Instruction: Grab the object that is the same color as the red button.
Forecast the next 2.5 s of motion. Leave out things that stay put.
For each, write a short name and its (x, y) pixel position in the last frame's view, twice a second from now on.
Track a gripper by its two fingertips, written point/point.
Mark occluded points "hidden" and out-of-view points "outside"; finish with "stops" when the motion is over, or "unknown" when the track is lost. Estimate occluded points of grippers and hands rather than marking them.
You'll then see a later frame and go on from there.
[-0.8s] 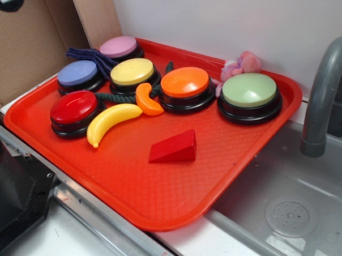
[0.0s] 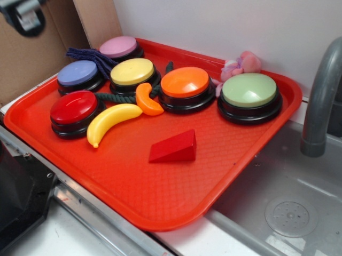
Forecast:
red wedge block: (177, 149) (177, 149) (177, 149) (177, 149) (161, 135) (120, 100)
robot's right gripper: (22, 13)/(42, 29) (105, 49)/(113, 77) (168, 106)/(169, 139) (195, 135)/(196, 170) (194, 141)/(194, 168) (158, 103)/(159, 125)

